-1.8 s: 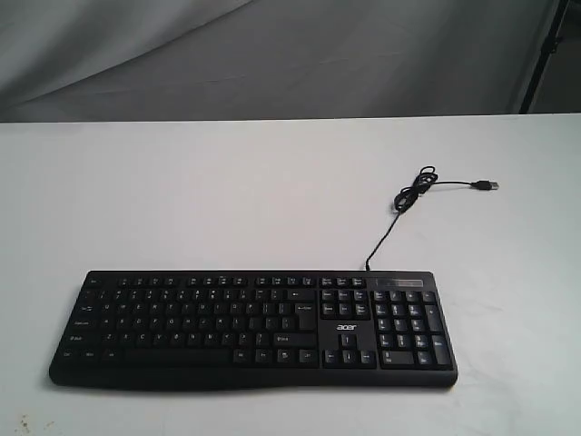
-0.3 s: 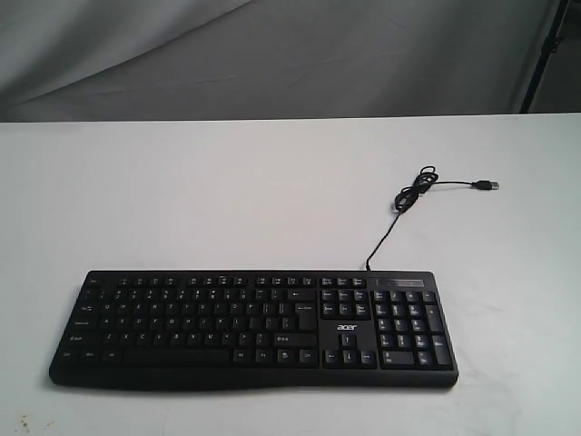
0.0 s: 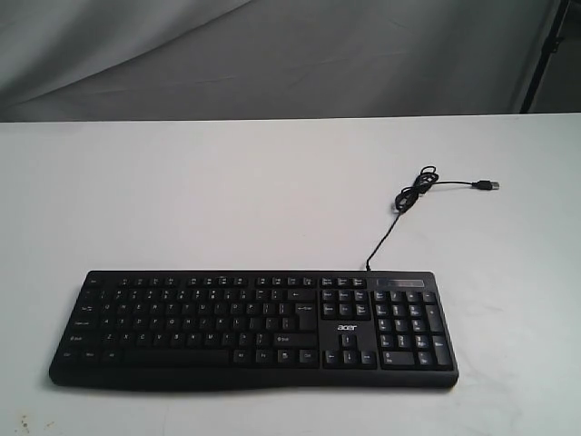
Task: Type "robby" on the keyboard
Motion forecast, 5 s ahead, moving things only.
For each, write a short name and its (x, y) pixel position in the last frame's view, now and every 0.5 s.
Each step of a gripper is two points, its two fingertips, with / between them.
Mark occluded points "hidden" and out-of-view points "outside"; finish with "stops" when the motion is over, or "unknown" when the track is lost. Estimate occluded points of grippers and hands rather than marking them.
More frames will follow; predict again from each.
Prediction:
robot's right gripper: outside (570, 26)/(570, 26) outside outside (226, 110)/(226, 110) (164, 231)/(164, 231) (140, 282)/(140, 282) (145, 294)/(145, 294) (144, 287)/(144, 287) (139, 294)/(139, 294) (147, 297)/(147, 297)

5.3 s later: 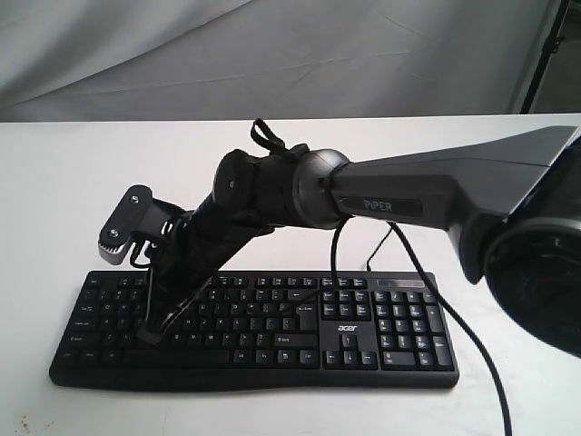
robot's right gripper: (147, 301)/(147, 301) (147, 303)/(147, 303) (148, 305)/(148, 305) (146, 290)/(146, 290) (206, 291)/(206, 291) (222, 293)/(222, 293) (225, 298)/(225, 298) (227, 303)/(227, 303) (219, 290)/(219, 290) (175, 320)/(175, 320) (164, 330)/(164, 330)

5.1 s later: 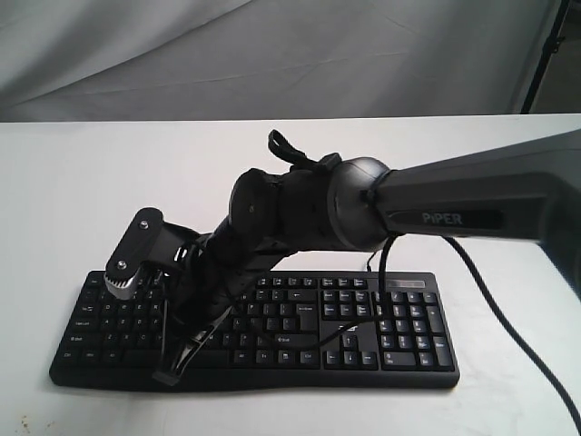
robot's right gripper: (164, 330)/(164, 330) (168, 336)/(168, 336) (168, 336)/(168, 336) (168, 338)/(168, 338) (166, 335)/(166, 335) (167, 336)/(167, 336) (171, 303)/(171, 303) (183, 300)/(183, 300) (178, 299)/(178, 299) (183, 305)/(183, 305) (168, 268)/(168, 268)

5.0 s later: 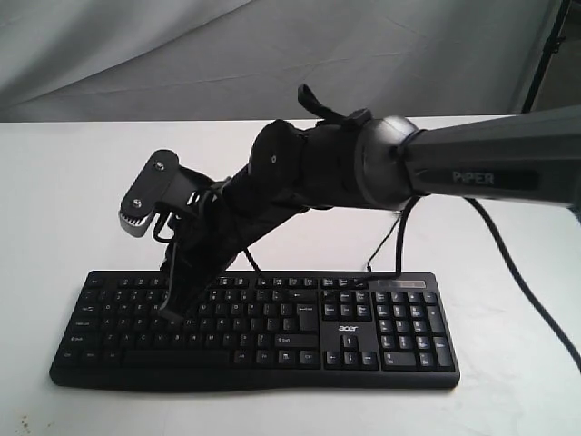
robot's right gripper: (169, 271)/(169, 271) (215, 177)/(215, 177) outside outside outside outside outside outside outside outside outside

